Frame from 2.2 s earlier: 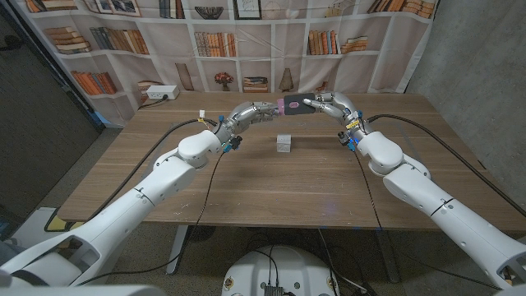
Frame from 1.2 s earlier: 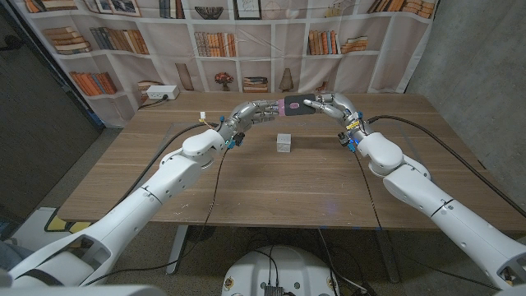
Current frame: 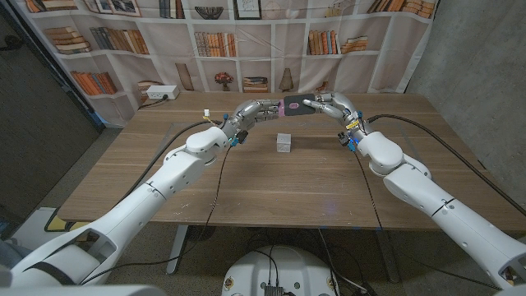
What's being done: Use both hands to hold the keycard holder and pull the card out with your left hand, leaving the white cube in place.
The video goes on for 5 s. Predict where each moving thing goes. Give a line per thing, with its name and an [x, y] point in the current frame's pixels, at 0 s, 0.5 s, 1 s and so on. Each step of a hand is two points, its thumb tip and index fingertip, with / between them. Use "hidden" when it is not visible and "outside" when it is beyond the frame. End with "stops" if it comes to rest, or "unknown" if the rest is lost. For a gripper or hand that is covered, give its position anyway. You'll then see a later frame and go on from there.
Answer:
pink keycard: [292, 106] [292, 106] [292, 106] [292, 106] [291, 105] [289, 105] [285, 105] [281, 105] [278, 106] [276, 106] [271, 107]
left robot hand: [279, 108]/[280, 102] [279, 107]/[281, 102] [279, 107]/[281, 101] [279, 105]/[282, 101] [279, 103]/[280, 101] [276, 103]/[278, 102] [272, 104]/[274, 103] [269, 104]/[270, 104] [266, 104]/[268, 104] [263, 104]/[265, 104] [260, 105]/[261, 105]

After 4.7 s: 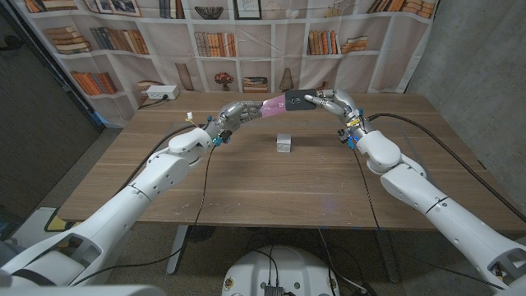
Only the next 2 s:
pink keycard: [275, 106] [269, 108] [264, 109] [258, 110] [254, 111]
left robot hand: [262, 104]/[264, 104] [257, 105]/[259, 106] [252, 106]/[254, 107] [246, 107]/[248, 108] [243, 108]/[245, 109]

